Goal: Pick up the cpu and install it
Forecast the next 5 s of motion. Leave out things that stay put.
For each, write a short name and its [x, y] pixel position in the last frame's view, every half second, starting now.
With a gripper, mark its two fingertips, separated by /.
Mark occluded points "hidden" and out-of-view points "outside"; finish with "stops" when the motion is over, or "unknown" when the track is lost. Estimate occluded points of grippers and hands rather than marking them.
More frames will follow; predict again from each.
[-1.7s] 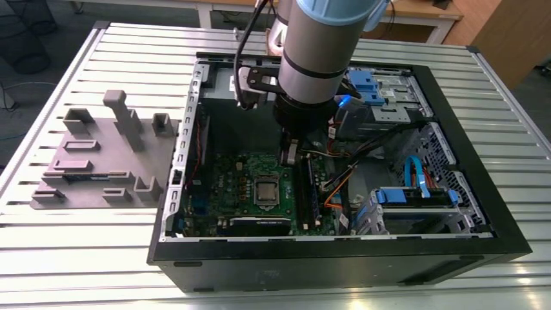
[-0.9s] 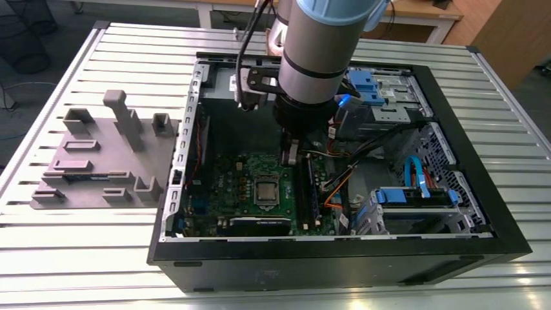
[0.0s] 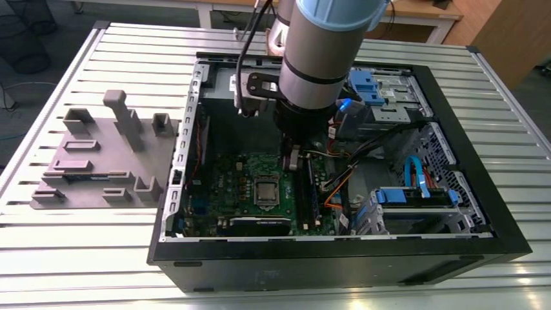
gripper: [287, 169]/[287, 169] [287, 173]/[287, 173] [287, 176]/[287, 176] [287, 181]/[287, 181] [287, 186]/[287, 186] [287, 191]/[287, 191] [286, 195]/[286, 195] [286, 198]/[286, 198] [285, 200]/[285, 200] stops

